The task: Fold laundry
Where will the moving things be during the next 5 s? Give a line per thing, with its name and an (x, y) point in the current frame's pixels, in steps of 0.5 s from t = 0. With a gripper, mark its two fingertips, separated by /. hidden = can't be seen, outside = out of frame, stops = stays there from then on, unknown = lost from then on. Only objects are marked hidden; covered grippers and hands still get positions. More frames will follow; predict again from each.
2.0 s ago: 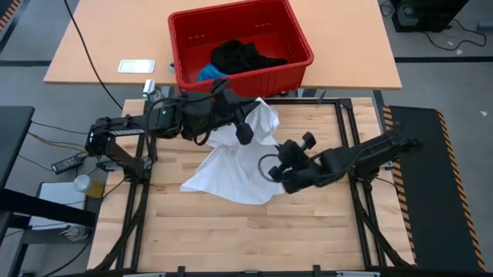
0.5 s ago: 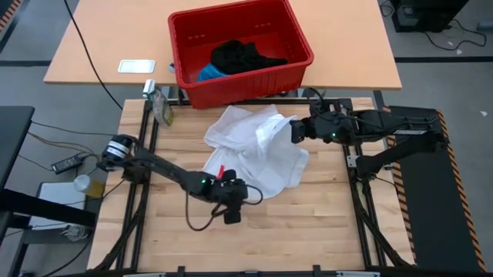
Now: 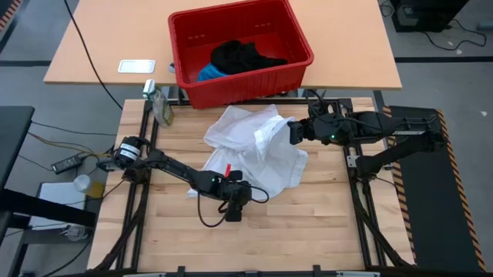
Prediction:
white shirt: (252, 154) (251, 154) (258, 165) (256, 141) (254, 116) (253, 91) (258, 77) (266, 159) (265, 168) (265, 177) (265, 181)
robot's left gripper: (246, 194)/(246, 203) (246, 196)/(246, 198) (237, 199)/(237, 199) (200, 122)/(200, 122) (176, 68)/(176, 68) (186, 16)/(186, 16) (182, 38)/(182, 38) (236, 165)/(236, 165) (240, 201)/(239, 202) (237, 205)/(233, 216) (221, 185)/(220, 194)
robot's right gripper: (288, 124)/(288, 124) (287, 127)/(287, 127) (295, 130)/(295, 130) (309, 99)/(309, 99) (317, 64)/(317, 64) (317, 29)/(317, 28) (344, 46)/(343, 46) (319, 134)/(318, 134) (311, 193)/(311, 192) (323, 221)/(323, 213) (299, 204)/(301, 195)

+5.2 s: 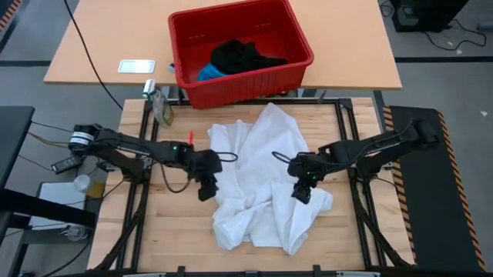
white shirt: (265, 181) (265, 181) (265, 180) (266, 179) (264, 178) (261, 176) (259, 174) (258, 174) (256, 174) (248, 176) (237, 182)
robot's left gripper: (217, 182)/(218, 190) (209, 156)/(214, 160) (207, 139)/(213, 142) (214, 137)/(215, 137) (204, 101)/(204, 101) (204, 108)/(206, 110) (212, 157)/(215, 164) (207, 174)/(210, 181) (204, 191)/(204, 191) (162, 199)/(162, 199) (167, 198)/(170, 203)
robot's right gripper: (291, 197)/(294, 190) (284, 182)/(289, 175) (275, 183)/(279, 176) (274, 183)/(278, 177) (281, 203)/(282, 196) (281, 203)/(283, 195) (285, 202)/(287, 194) (276, 200)/(277, 194) (277, 202)/(278, 197) (281, 212)/(282, 207) (283, 207)/(283, 201)

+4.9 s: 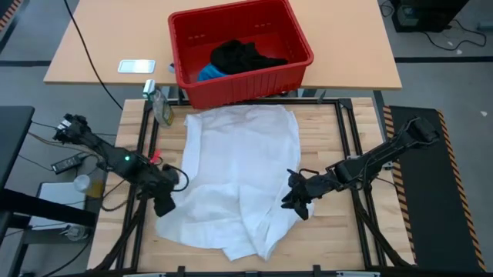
white shirt: (237, 182) (236, 182) (236, 182) (236, 182) (236, 182) (236, 182) (236, 182) (243, 184) (248, 188) (248, 193) (248, 194)
robot's left gripper: (168, 199)/(169, 202) (193, 199)/(196, 206) (224, 204)/(226, 210) (246, 203)/(249, 208) (239, 210)/(240, 216) (237, 210)/(239, 216) (245, 211)/(246, 216) (229, 231)/(229, 236) (212, 235)/(212, 242) (209, 255)/(208, 262) (195, 274)/outside
robot's right gripper: (282, 208)/(282, 202) (288, 209)/(288, 203) (294, 205)/(295, 199) (288, 202)/(288, 192) (281, 197)/(280, 189) (282, 198)/(282, 198) (308, 206)/(308, 206) (357, 209)/(357, 209) (377, 213)/(377, 213) (376, 221)/(376, 221) (381, 224)/(381, 224)

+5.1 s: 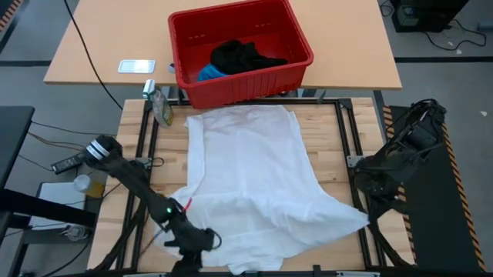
robot's left gripper: (201, 268)/(199, 275) (224, 227)/(224, 234) (226, 222)/(226, 228) (222, 223)/(221, 232) (213, 214)/(211, 223) (201, 194)/(199, 203) (199, 191)/(197, 200) (204, 161)/(207, 166) (207, 146)/(210, 149) stops
robot's right gripper: (372, 224)/(372, 224) (301, 234)/(301, 234) (264, 249)/(264, 248) (261, 257)/(259, 248) (253, 216)/(258, 207) (247, 179)/(254, 175) (256, 160)/(264, 158) (264, 123)/(270, 118) (272, 104)/(278, 101) (284, 116)/(290, 113) (292, 114)/(297, 112)

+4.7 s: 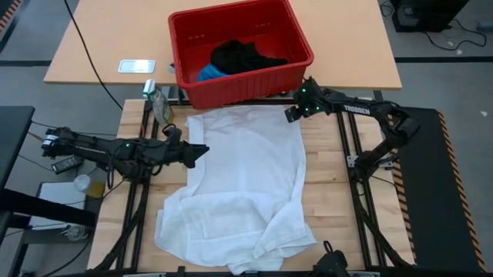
robot's left gripper: (207, 146)/(210, 148) (207, 146)/(210, 148) (207, 146)/(210, 148) (208, 146)/(210, 147) (208, 146)/(210, 147) (208, 146)/(210, 147) (205, 151)/(209, 153) (181, 192)/(186, 196) (164, 196)/(170, 200) (165, 203)/(171, 207) (167, 199)/(173, 203)
robot's right gripper: (288, 116)/(293, 113) (290, 116)/(296, 114) (294, 118)/(296, 117) (295, 104)/(295, 104) (264, 103)/(264, 103) (251, 109)/(252, 109) (245, 112)/(250, 111) (253, 110)/(259, 105) (252, 122)/(256, 116) (247, 133)/(250, 127) (246, 134)/(249, 128)

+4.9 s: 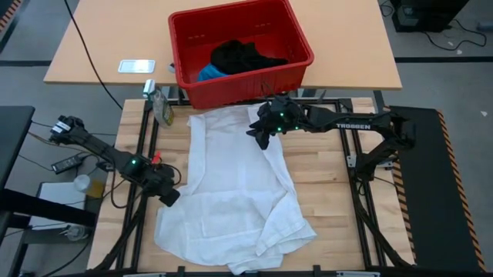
white shirt: (235, 193) (236, 193) (238, 192) (243, 190) (246, 189) stops
robot's left gripper: (164, 196)/(170, 201) (173, 204)/(176, 207) (195, 212)/(195, 212) (206, 206)/(206, 206) (229, 197)/(229, 197) (238, 201)/(239, 203) (234, 212)/(234, 218) (229, 176)/(231, 182) (205, 142)/(210, 145) (204, 131)/(209, 132) (193, 124)/(198, 124)
robot's right gripper: (246, 133)/(249, 127) (246, 136)/(248, 130) (254, 166)/(253, 159) (254, 190)/(253, 182) (253, 207)/(253, 199) (252, 206)/(254, 198) (253, 198)/(255, 191) (255, 186)/(257, 180) (254, 179)/(257, 173) (250, 158)/(253, 152) (248, 143)/(250, 138)

